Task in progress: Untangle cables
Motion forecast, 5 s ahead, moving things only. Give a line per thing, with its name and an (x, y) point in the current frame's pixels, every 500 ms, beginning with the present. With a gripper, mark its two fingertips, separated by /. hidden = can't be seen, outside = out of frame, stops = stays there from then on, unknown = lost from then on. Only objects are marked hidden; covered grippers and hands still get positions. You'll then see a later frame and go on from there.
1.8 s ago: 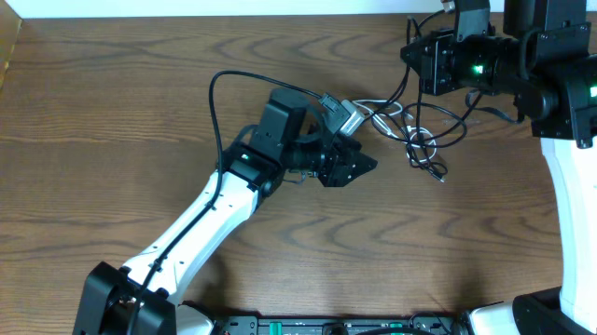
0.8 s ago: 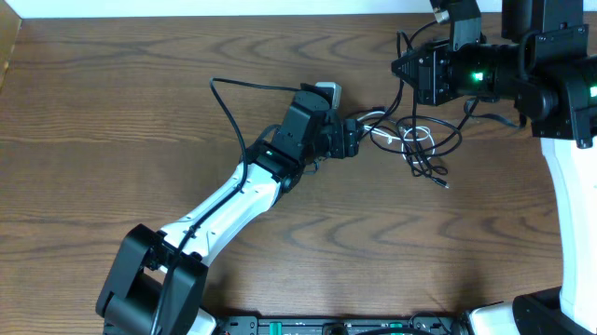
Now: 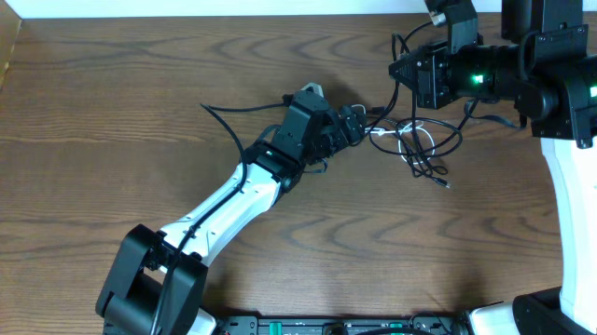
white cable: (397, 136) (393, 136) (389, 137) (381, 134) (377, 132) (375, 131) (342, 121) (281, 121) (276, 132) (263, 149) (257, 154)
long black cable: (416, 125) (415, 126) (415, 128) (409, 127) (404, 127) (404, 127) (417, 122) (480, 125) (470, 129) (374, 142) (351, 149)
short black cable: (409, 125) (408, 125) (407, 126) (404, 127) (401, 127) (401, 127) (415, 118) (473, 121) (470, 119) (379, 136) (360, 142)
robot's left gripper: (334, 136)/(365, 119) (344, 153)/(365, 122) (353, 145)/(365, 120) (352, 128)/(352, 126) (344, 124)/(345, 123) (343, 124)/(344, 123) (288, 108)/(288, 107) (145, 98)/(145, 96) (161, 104)/(161, 102) (182, 102)/(182, 101) (182, 102)/(182, 100)
robot's right gripper: (390, 70)/(390, 70) (390, 70)/(390, 70) (390, 74)/(390, 74) (393, 77)/(393, 77) (394, 76)/(394, 76) (395, 76)/(395, 76) (429, 74)/(429, 74) (523, 71)/(523, 71) (496, 89)/(496, 89) (348, 108)/(348, 108) (359, 124)/(359, 123)

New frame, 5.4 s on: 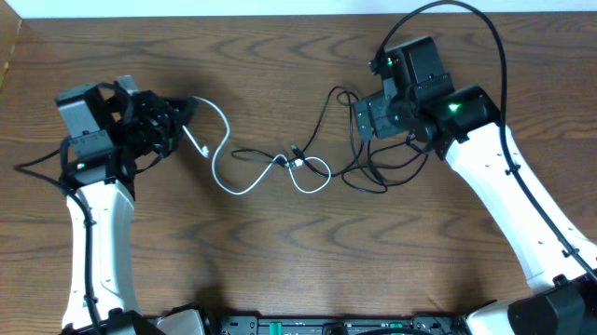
white cable: (254, 156) (258, 157) (262, 158) (262, 160) (261, 162) (261, 155) (260, 148) (259, 141) (256, 142) (257, 130) (304, 102)
long black cable: (351, 154) (362, 152) (373, 151) (375, 149) (381, 149) (382, 147) stops
short black cable: (364, 145) (387, 138) (410, 130) (383, 121) (362, 112) (363, 107) (364, 102) (366, 98) stops
robot's left gripper: (196, 102)/(196, 100) (222, 103)/(222, 102) (221, 103)/(222, 102) (222, 105)/(222, 104) (222, 108)/(223, 106) (225, 107)/(225, 105) (240, 86)/(241, 85) (238, 88)/(238, 87) (236, 86)/(236, 85) (235, 90)/(237, 82) (237, 121)/(244, 110)
robot's right gripper: (359, 114)/(406, 99) (365, 81)/(413, 74) (412, 80)/(442, 86) (345, 87)/(363, 80) (329, 107)/(343, 119) (322, 119)/(342, 111) (287, 148)/(311, 122) (246, 172)/(268, 142) (240, 185)/(243, 181) (258, 165)/(258, 165) (314, 96)/(314, 96)

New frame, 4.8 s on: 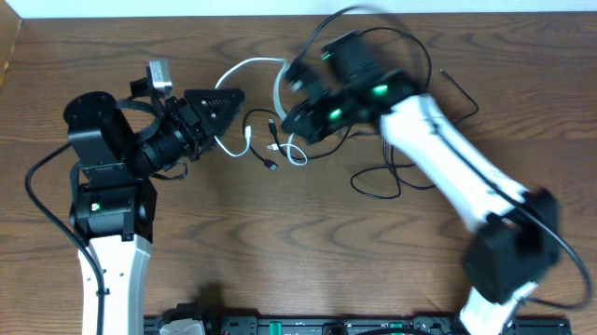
white cable: (259, 110) (370, 91) (481, 73) (570, 68) (577, 122) (584, 175) (589, 205) (591, 201) (594, 196) stops
robot's left gripper: (238, 106)/(242, 96) (220, 138)/(233, 126) (213, 140)/(229, 129) (213, 147)/(231, 134) (214, 158)/(236, 146) (215, 160)/(236, 148) (215, 161)/(237, 149) (215, 162)/(237, 150) (219, 162)/(241, 150) (232, 163)/(256, 155) (232, 161)/(255, 152)
robot's right gripper: (286, 124)/(286, 124) (360, 87)/(360, 87) (510, 28)/(510, 28) outside outside outside outside outside outside outside outside

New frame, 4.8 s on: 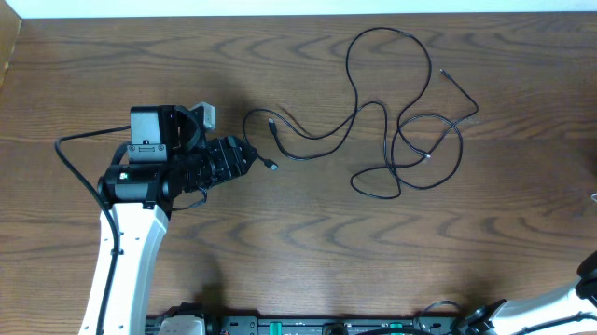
robot's right gripper: outside outside outside (587, 177)/outside outside outside outside outside outside outside (492, 105)/(538, 113)

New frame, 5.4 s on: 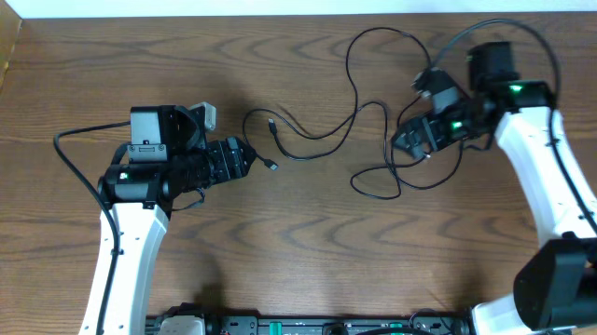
long black cable: (384, 143) (384, 143) (384, 143) (384, 143) (361, 134) (359, 129) (390, 132) (390, 149) (380, 169) (378, 181) (378, 185)
robot's left gripper: (225, 160)/(254, 153) (223, 153)/(256, 148) (236, 135)/(270, 135) (238, 146)/(271, 144) (239, 154)/(272, 150) (245, 156)/(278, 154) (278, 162)/(312, 169) (288, 162)/(322, 171) stops
robot's right gripper: (392, 142)/(426, 125) (374, 171)/(400, 147) (358, 197)/(381, 172) (362, 202)/(363, 200) (343, 116)/(343, 116) (381, 52)/(381, 52) (441, 72)/(441, 72) (423, 88)/(423, 88) (390, 121)/(390, 121) (384, 145)/(387, 145) (374, 153)/(392, 152)

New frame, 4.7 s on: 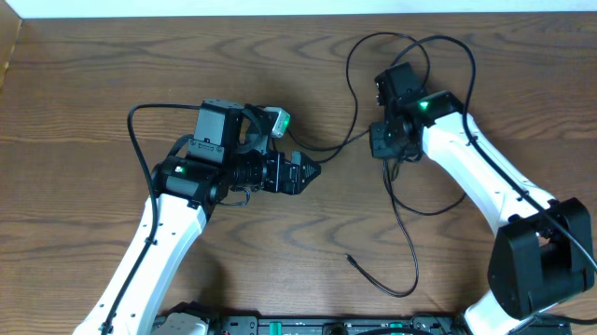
long black cable: (378, 184) (378, 186) (380, 188) (371, 146) (391, 119) (405, 118) (399, 115) (432, 130) (412, 143) (402, 92) (449, 88)
short black cable: (362, 100) (362, 100) (362, 100) (363, 91) (377, 86) (391, 88) (384, 92) (385, 92) (384, 88) (383, 82) (388, 81)
robot's left gripper: (284, 163)/(319, 170) (284, 163)/(319, 171) (284, 165)/(318, 173) (283, 169)/(318, 176) (279, 167)/(315, 176) (279, 167)/(314, 175) (275, 166)/(312, 175) (272, 166)/(309, 174) (270, 171)/(308, 178) stops
robot's right gripper: (378, 147)/(391, 147) (371, 159)/(394, 158) (380, 163)/(380, 163) (353, 130)/(353, 130) (423, 44)/(423, 44) (374, 102)/(374, 102) (406, 63)/(406, 63) (484, 71)/(484, 71) (381, 97)/(381, 97) (363, 30)/(363, 30) (497, 18)/(497, 18)

